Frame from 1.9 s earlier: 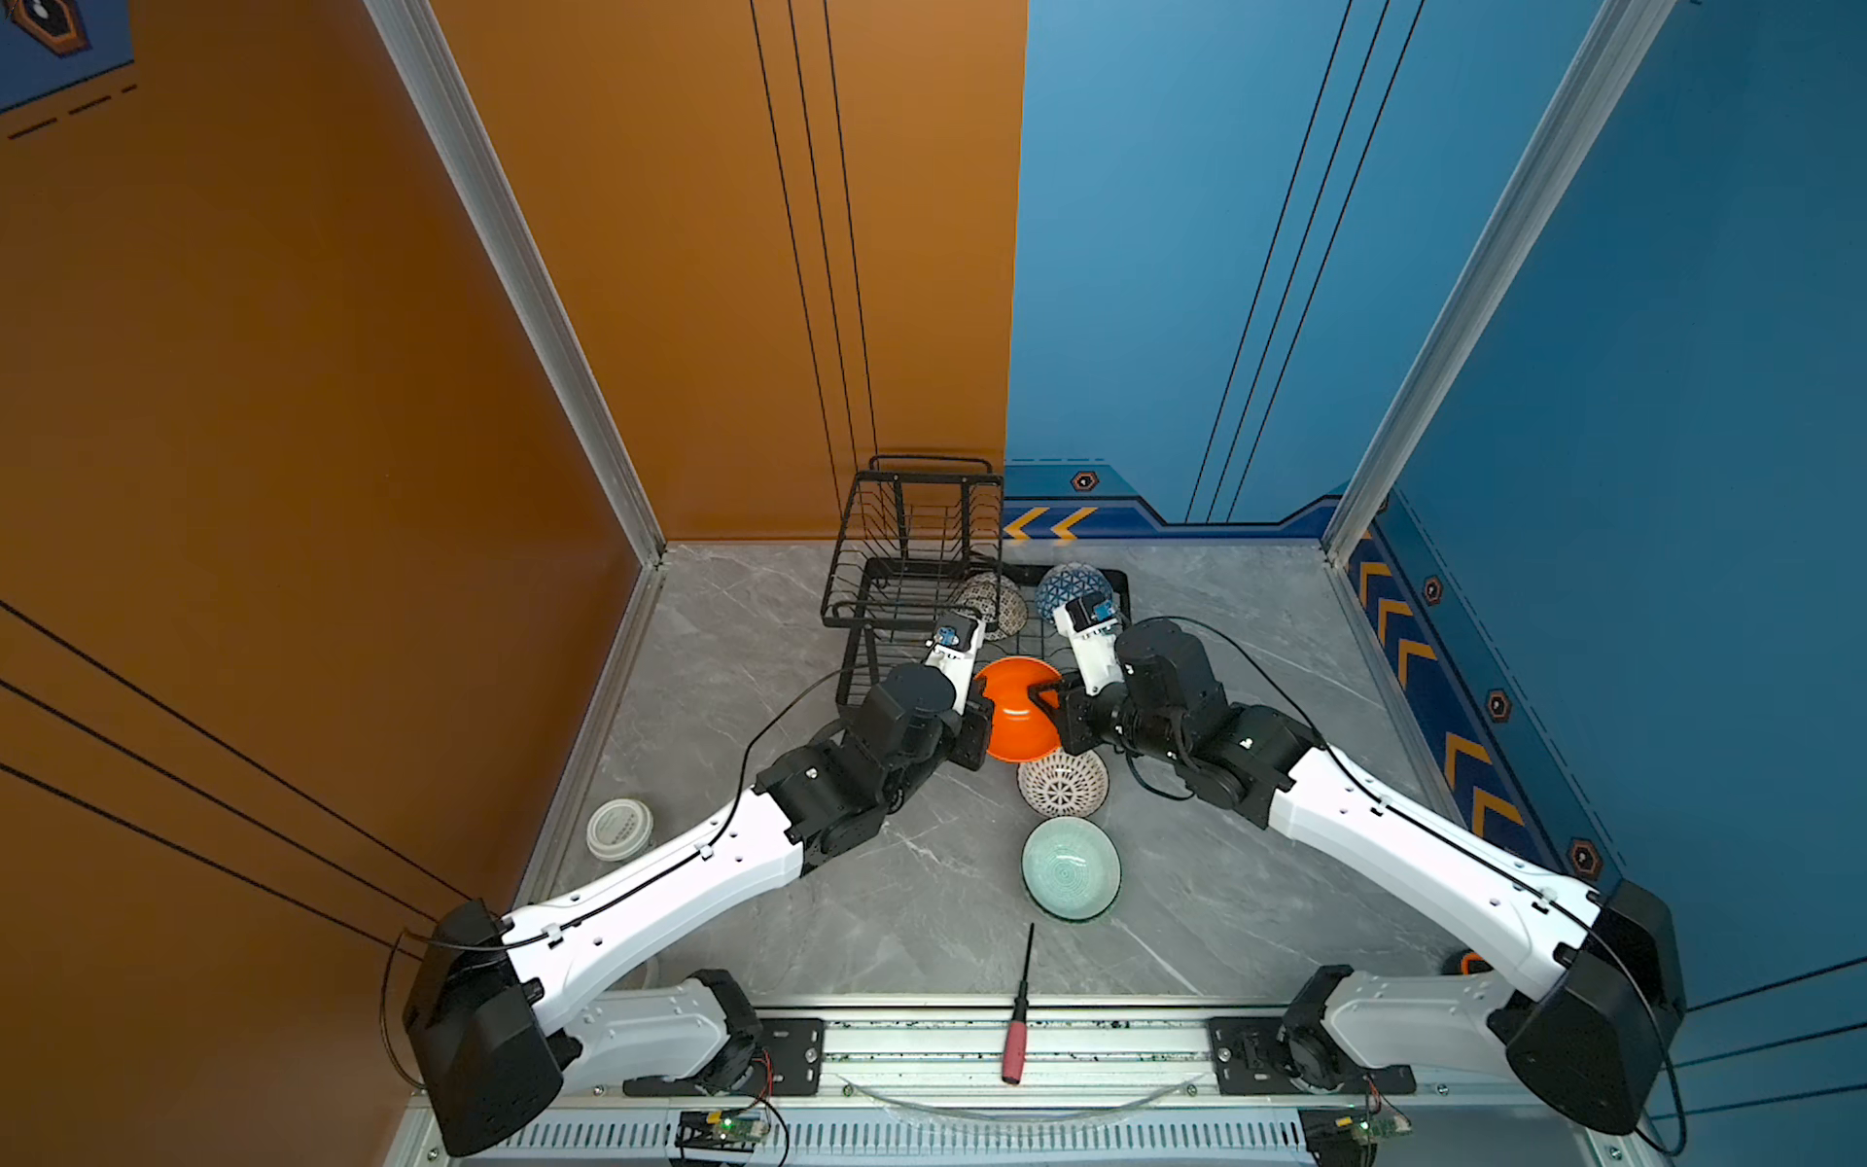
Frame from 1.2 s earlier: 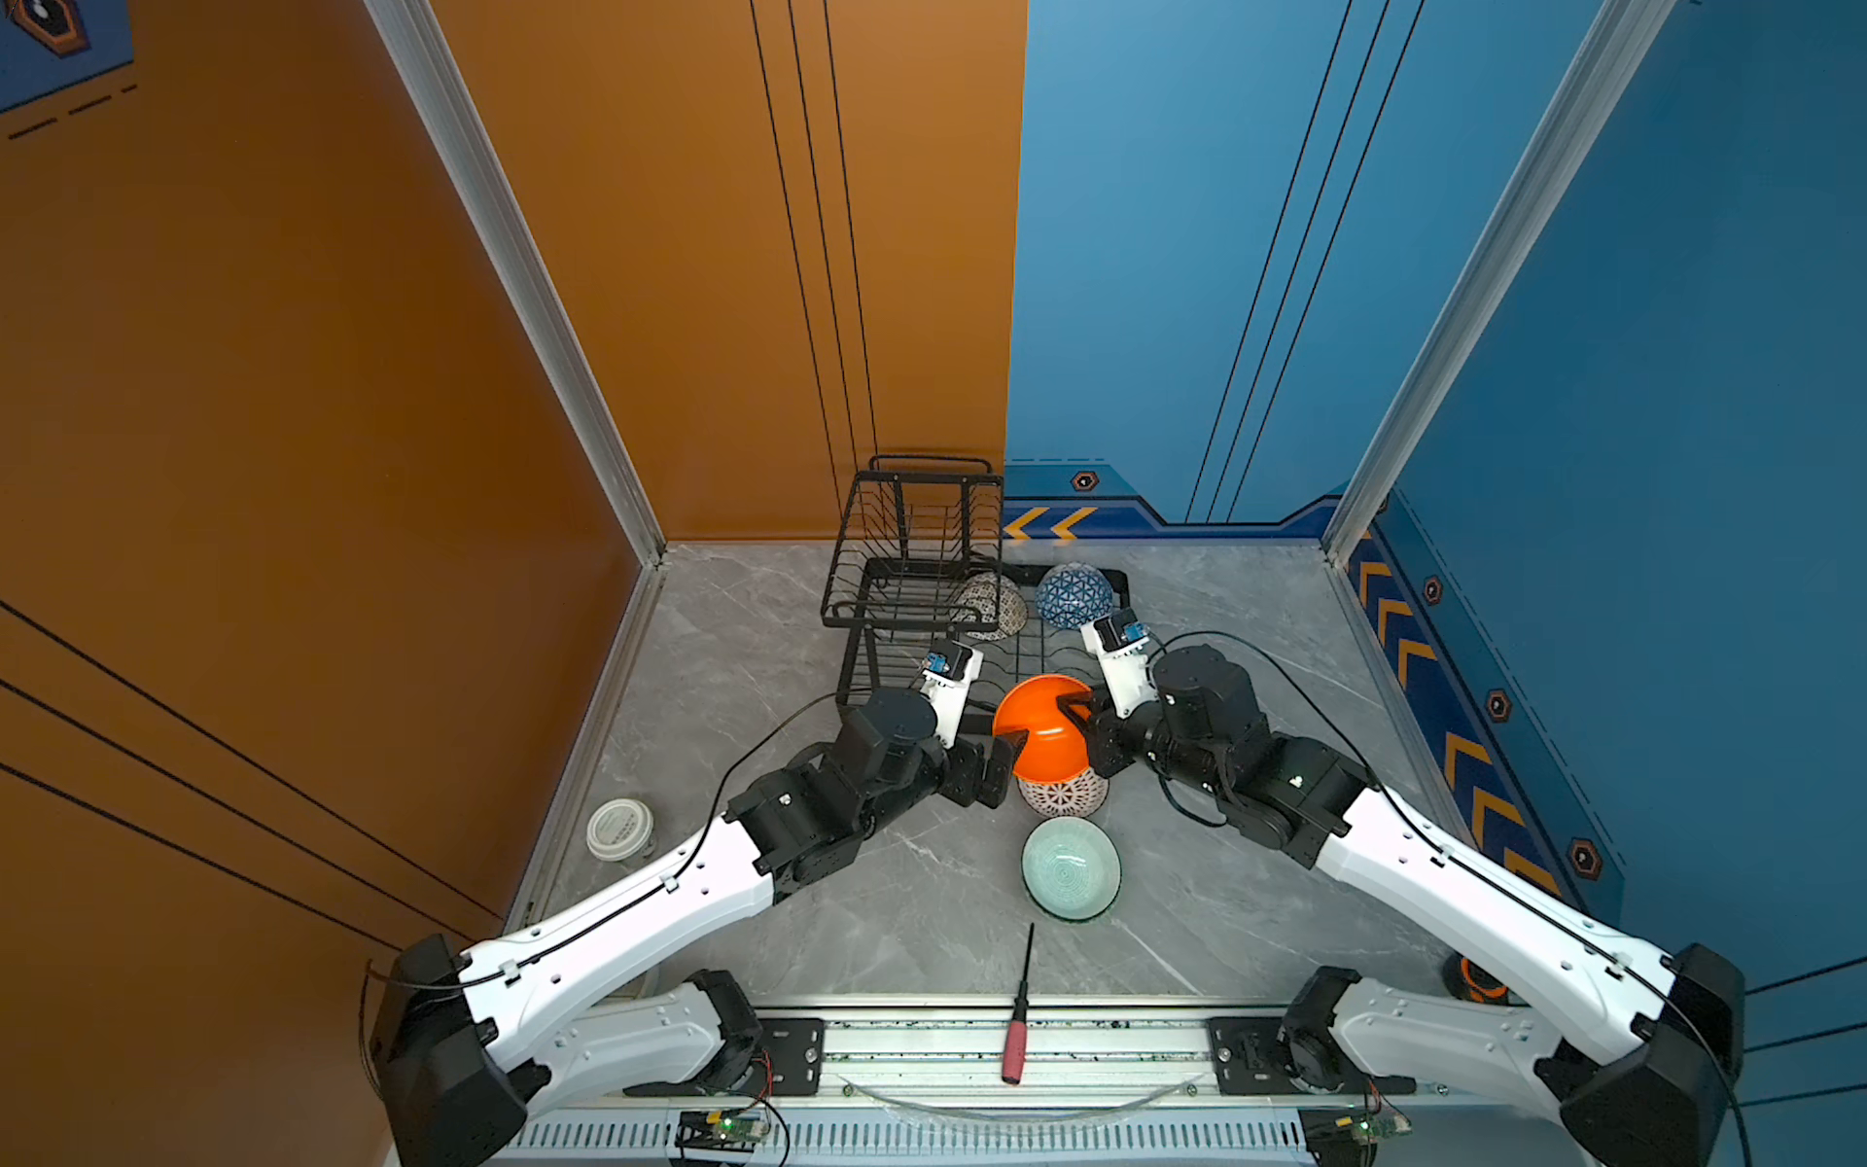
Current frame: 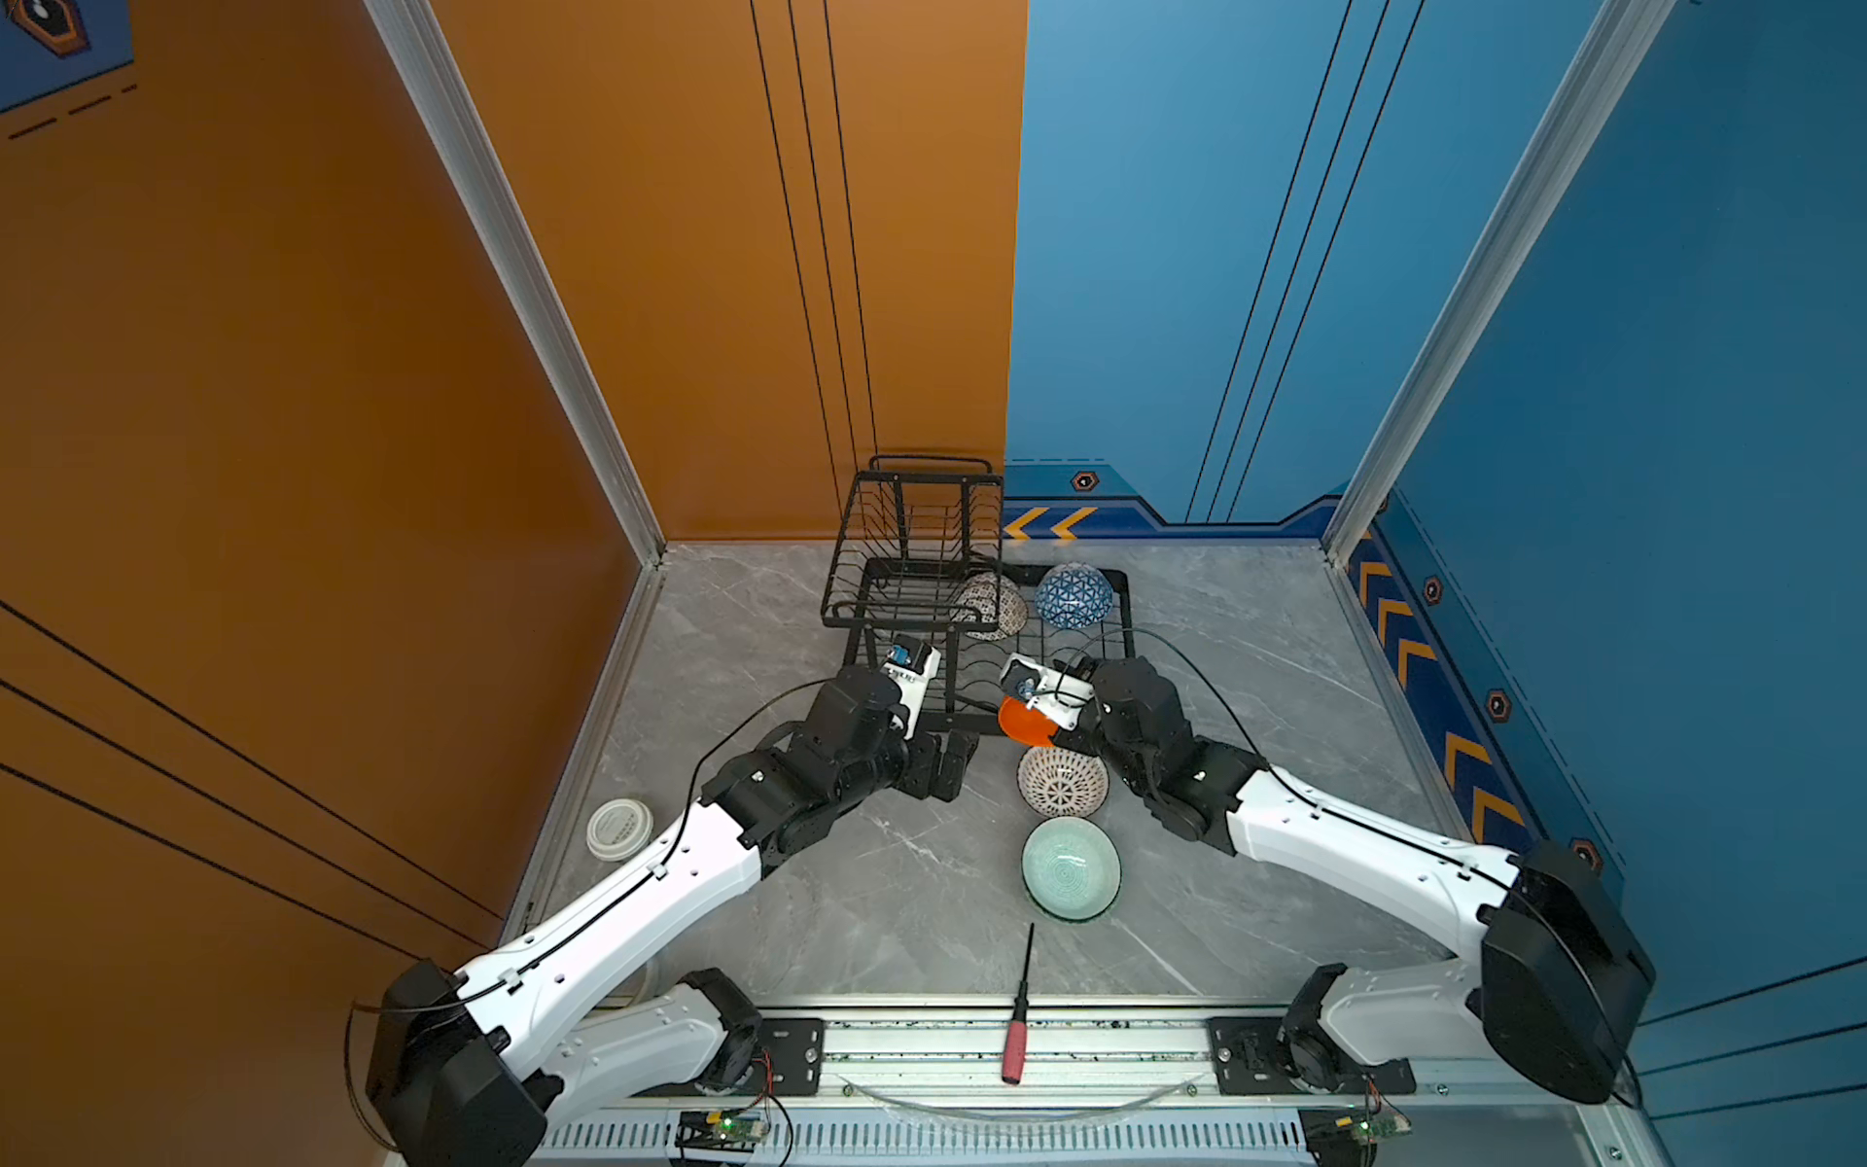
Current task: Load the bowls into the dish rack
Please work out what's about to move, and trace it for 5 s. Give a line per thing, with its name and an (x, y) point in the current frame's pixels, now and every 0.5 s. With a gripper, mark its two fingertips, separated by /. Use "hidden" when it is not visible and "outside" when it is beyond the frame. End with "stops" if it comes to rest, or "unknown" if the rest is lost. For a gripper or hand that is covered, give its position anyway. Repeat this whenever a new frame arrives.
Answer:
orange bowl: (1033, 712) (1034, 682) (1035, 651) (1030, 627) (1017, 631) (1009, 633) hidden hidden hidden hidden (986, 651)
robot's right gripper: (1054, 670)/(1058, 663) (1042, 630)/(1045, 624) (1051, 623)/(1054, 618) (1053, 603)/(1056, 598) (1042, 600)/(1044, 594) (1019, 614)/(1020, 608) (1009, 608)/(1010, 602) (995, 610)/(996, 605) (988, 618)/(990, 612) (989, 625)/(993, 608) (995, 640)/(1003, 609)

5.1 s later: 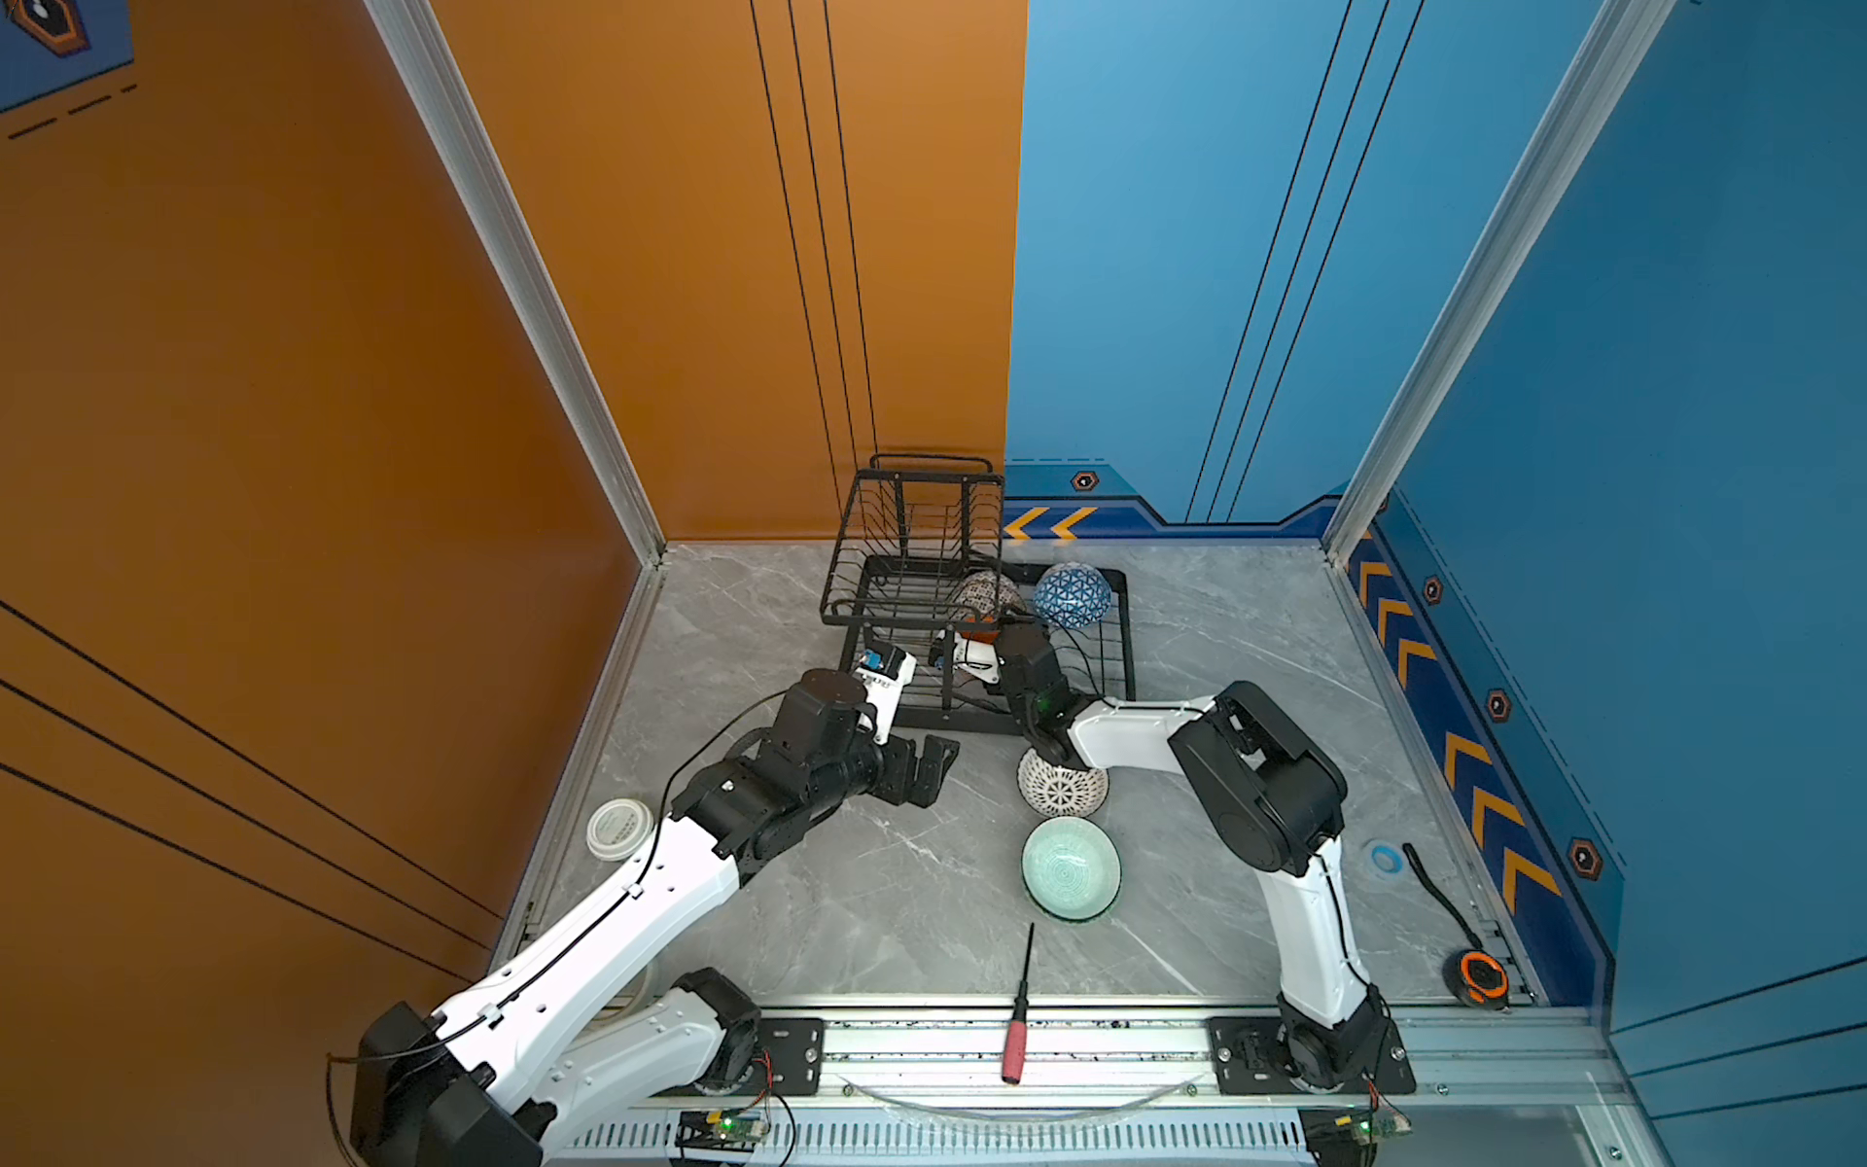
robot's left gripper: (887, 723)/(955, 749) (886, 724)/(954, 751) (883, 729)/(951, 756) (883, 731)/(951, 756) (887, 737)/(953, 757) (910, 753)/(980, 774) (949, 761)/(1015, 776) (980, 769)/(1035, 779) (1012, 767)/(1048, 774) (1026, 779)/(1050, 783) (1035, 781)/(1044, 782)
robot's right gripper: (999, 642)/(1008, 605) (1012, 645)/(1028, 589) (1026, 647)/(1040, 591) (1063, 656)/(1082, 600) (1090, 692)/(1132, 636) (1094, 683)/(1160, 641) (1060, 692)/(1126, 672) stops

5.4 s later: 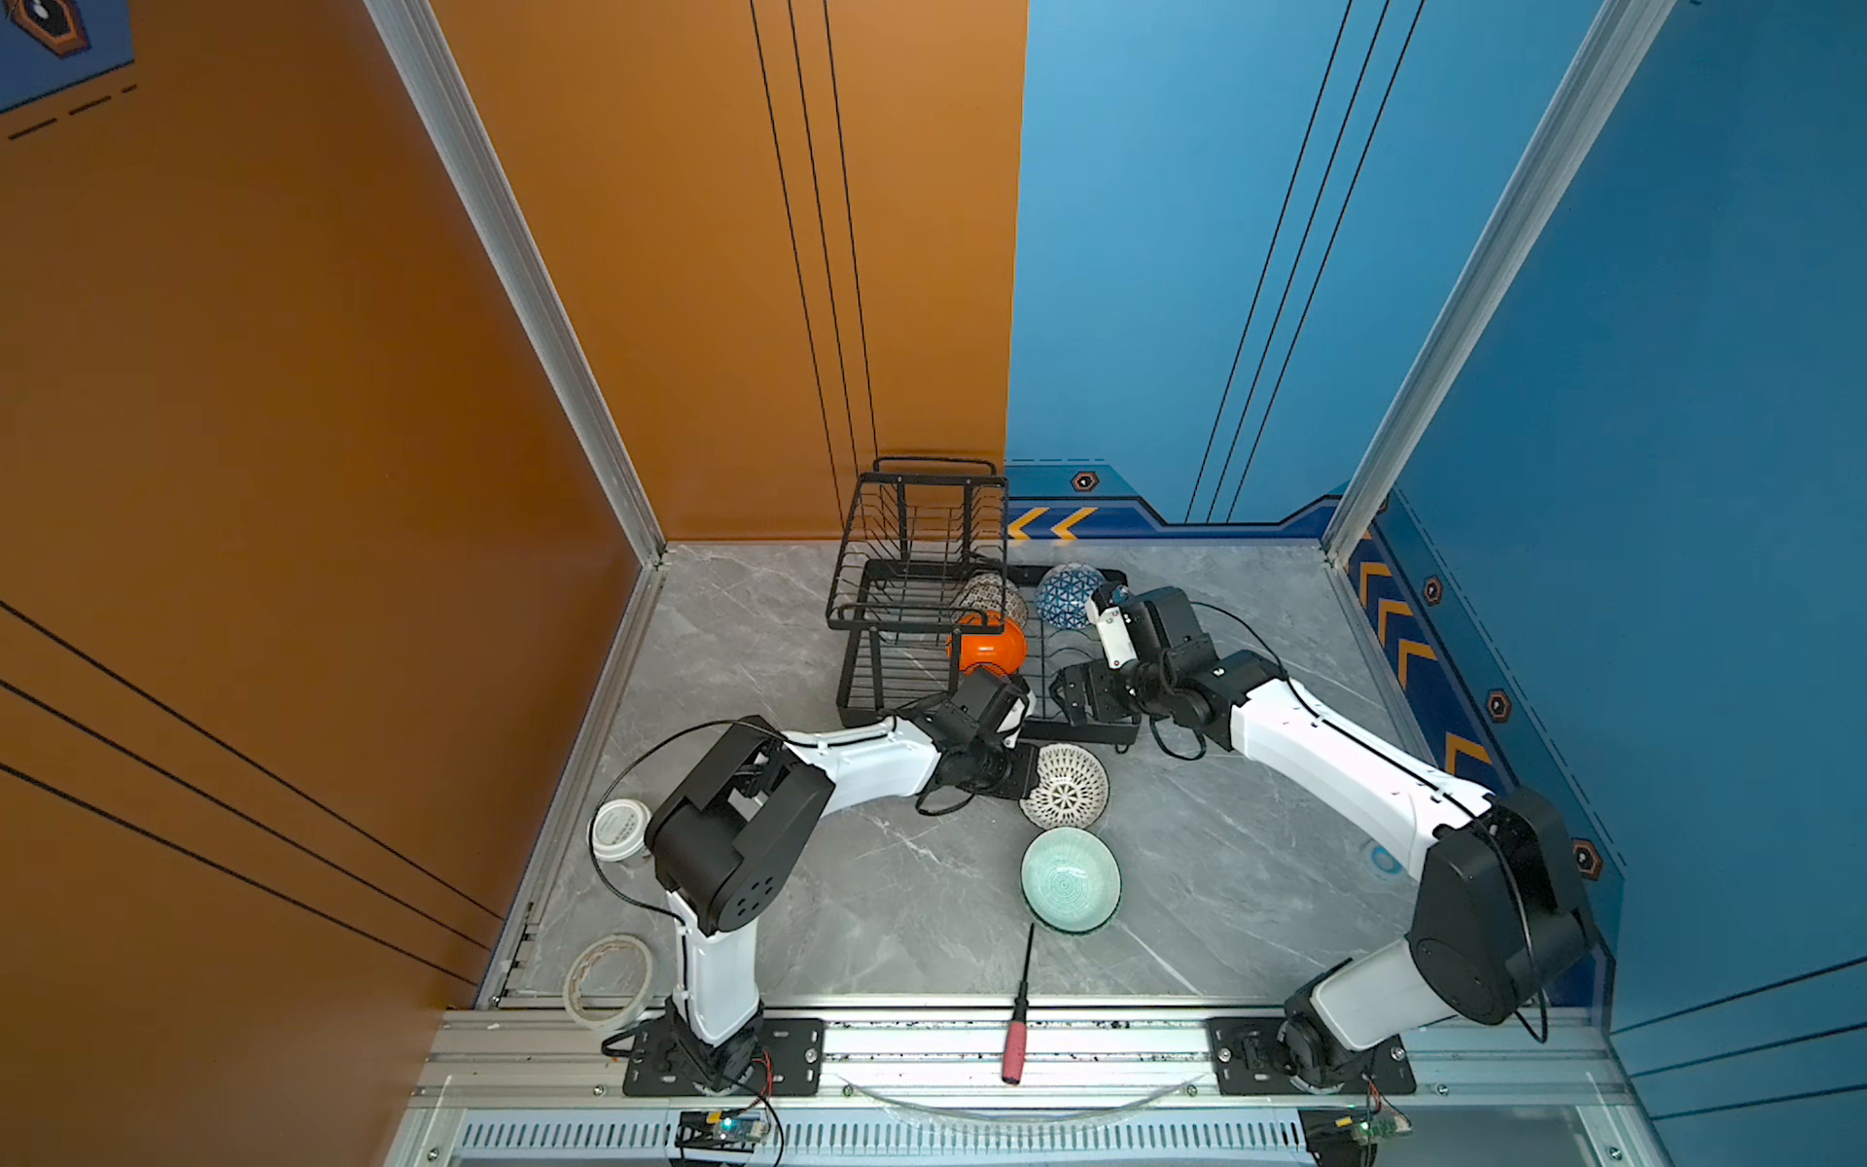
white lattice-patterned bowl: (1065, 785) (1065, 768) (1068, 732) (1081, 695) (1088, 676) (1090, 676) (1093, 682) (1097, 690) (1103, 687) (1099, 653) (1085, 625)
robot's left gripper: (1034, 782)/(1040, 783) (1031, 769)/(1037, 770) (1033, 728)/(1039, 729) (1050, 673)/(1057, 675) (1057, 654)/(1064, 657) (1059, 654)/(1066, 656) (1058, 654)/(1065, 657) (1010, 640)/(1083, 672) (978, 678)/(1050, 711) (941, 676)/(1015, 704) (933, 675)/(1007, 701)
robot's right gripper: (1056, 690)/(1122, 673) (1059, 689)/(1124, 672) (1082, 672)/(1148, 658) (1093, 663)/(1154, 649) (1099, 668)/(1146, 664) (1104, 670)/(1122, 670) (1106, 671)/(1117, 670) (1114, 683)/(1123, 682) (1128, 672)/(1136, 669) (1123, 616)/(1130, 610) (1115, 592)/(1120, 587)

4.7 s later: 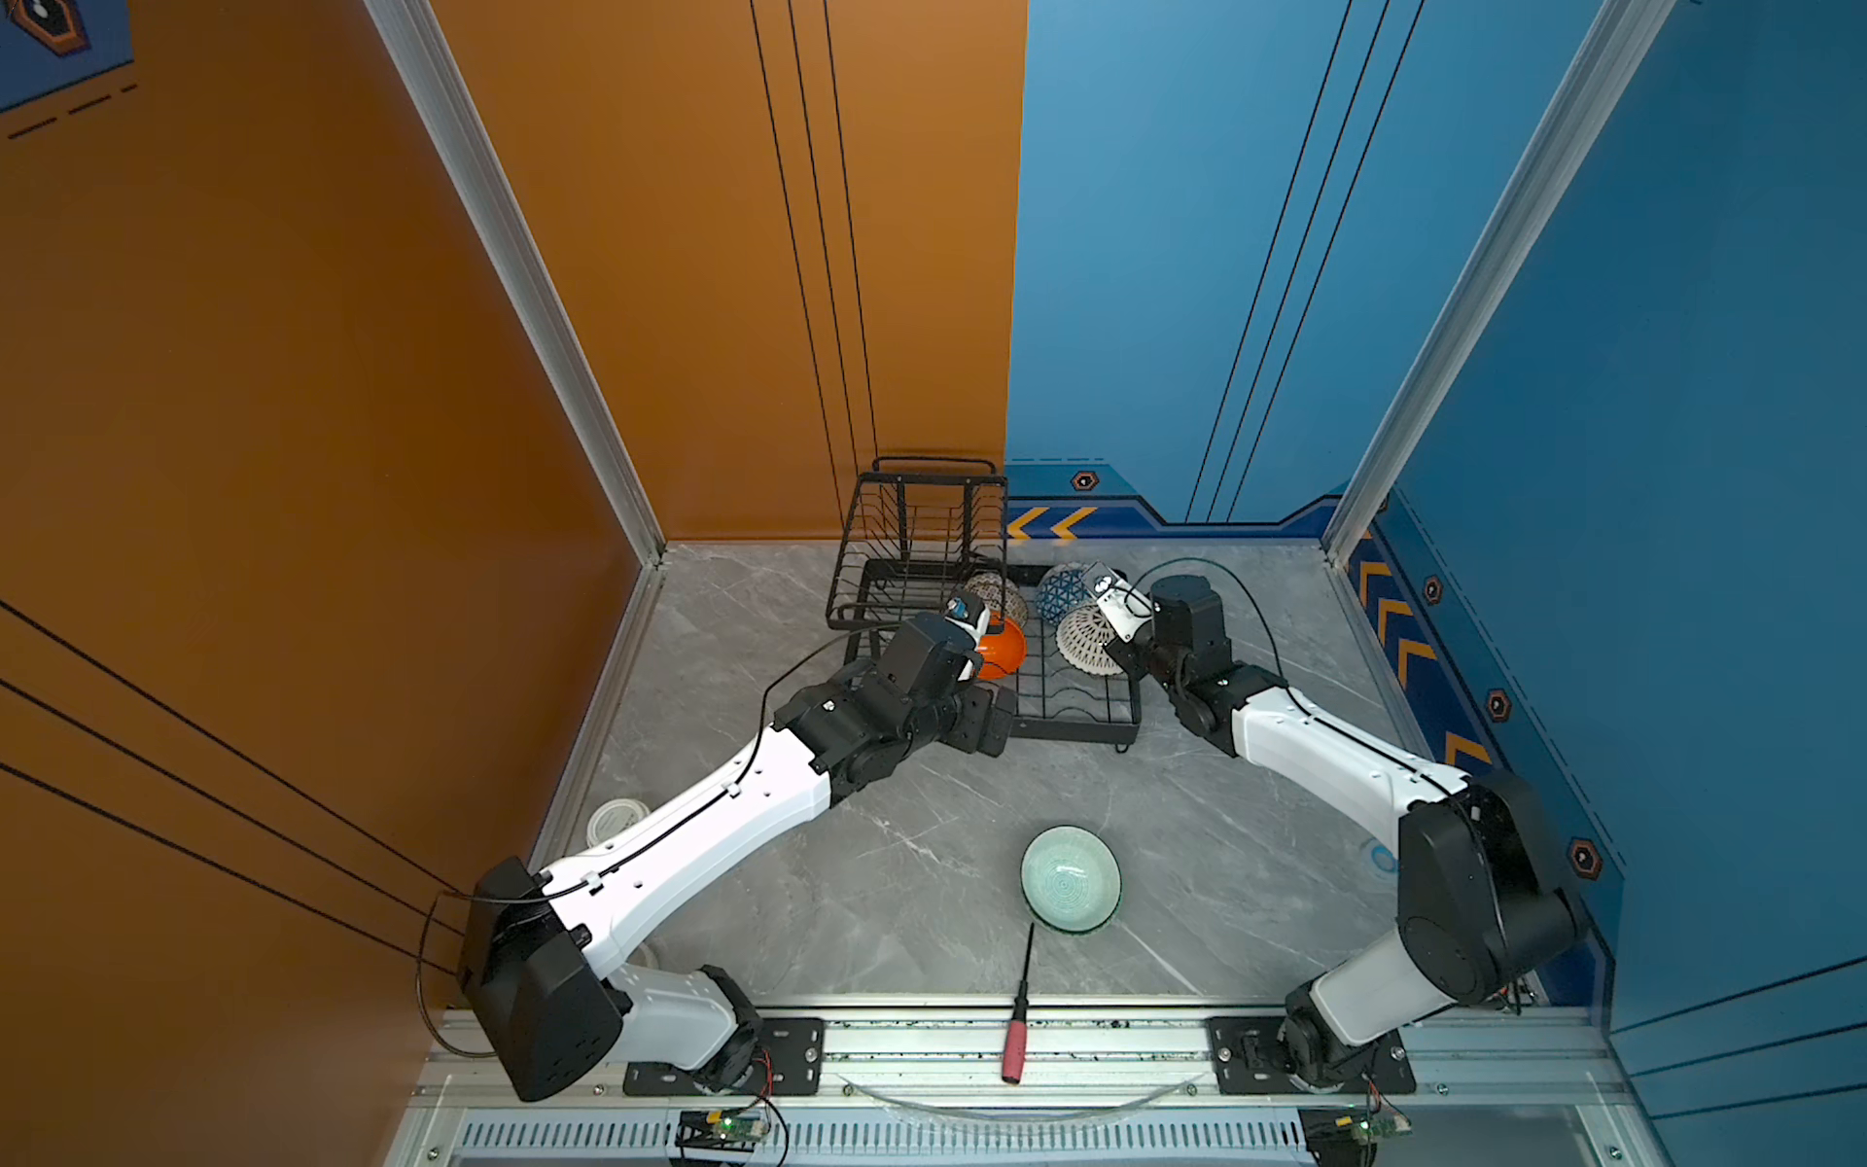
robot's left gripper: (938, 676)/(1012, 703) (933, 676)/(1007, 702) (932, 674)/(1005, 699) (930, 673)/(1003, 697) (929, 673)/(1002, 697) (928, 673)/(1001, 696) (928, 672)/(1001, 695) (923, 675)/(996, 698) (916, 695)/(989, 721) (941, 751)/(1010, 784) (987, 802)/(1038, 836)
robot's right gripper: (1121, 606)/(1127, 601) (1109, 591)/(1114, 586) (1098, 598)/(1101, 593) (1091, 590)/(1094, 585) (1086, 596)/(1088, 591) (1083, 606)/(1085, 601) (1081, 620)/(1090, 598) (1084, 618)/(1115, 562) (1089, 643)/(1146, 588) (1084, 692)/(1152, 652) (1088, 709)/(1156, 676)

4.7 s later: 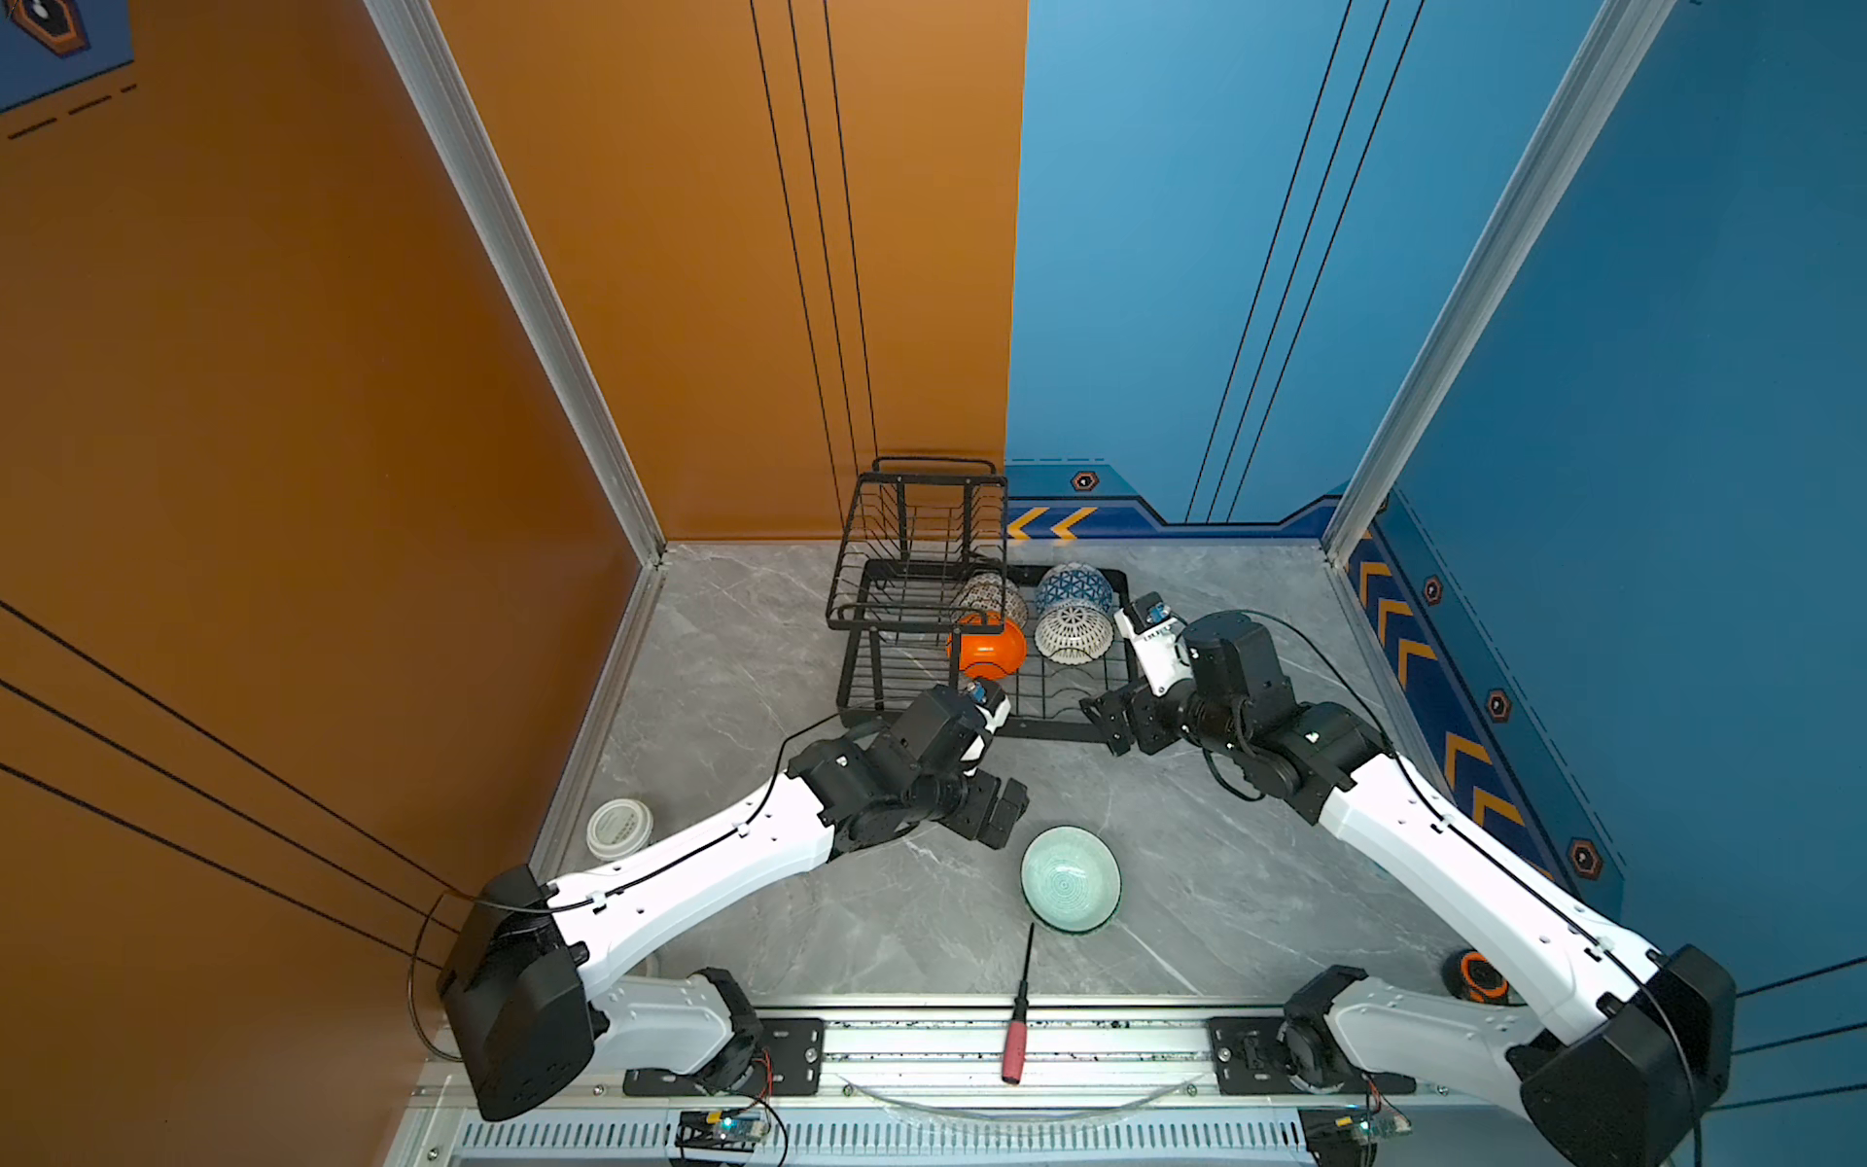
robot's left gripper: (959, 771)/(1026, 807) (1002, 827)/(1041, 855) (1039, 840)/(1060, 854) (1034, 835)/(1051, 846) (1029, 839)/(1042, 848) (1033, 842)/(1039, 847) (1035, 831)/(1039, 834) (1028, 827)/(1041, 836) (1032, 837)/(1042, 844) stops

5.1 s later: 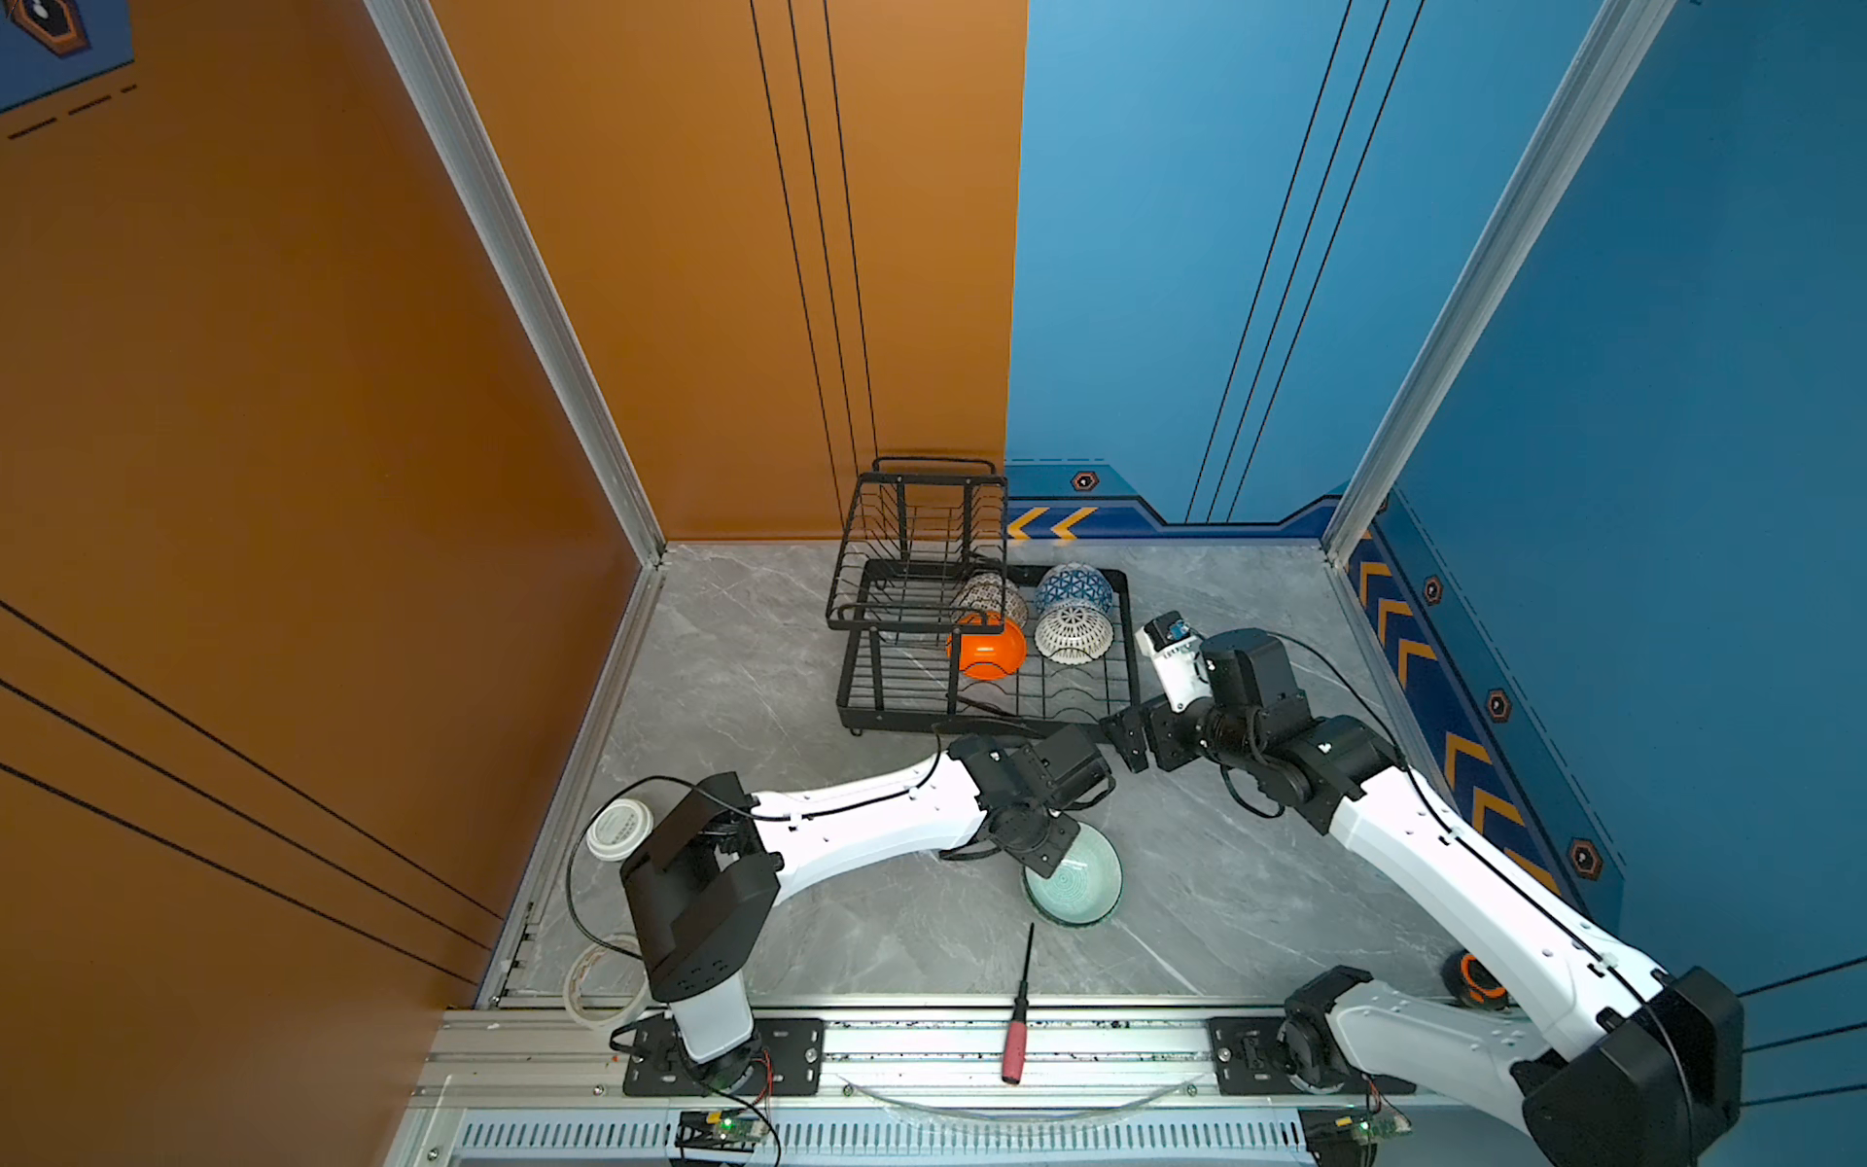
pale green bowl: (1071, 872) (1065, 866) (1065, 864) (1067, 864) (1068, 860) (1066, 839) (1042, 788) (1030, 754) (1027, 735) stops
robot's left gripper: (1037, 837)/(1041, 839) (1028, 825)/(1040, 835) (1025, 829)/(1042, 842) (1031, 834)/(1039, 840) (1033, 832)/(1038, 836) (1034, 803)/(1039, 806) (993, 748)/(998, 751) (983, 729)/(988, 732) stops
robot's right gripper: (1106, 723)/(1174, 692) (1109, 725)/(1176, 695) (1110, 728)/(1177, 698) (1110, 730)/(1177, 700) (1118, 730)/(1186, 700) (1130, 728)/(1199, 700) (1107, 738)/(1177, 718) (1060, 736)/(1128, 716) (1043, 721)/(1090, 710) (1045, 728)/(1065, 725) (1051, 728)/(1057, 727)

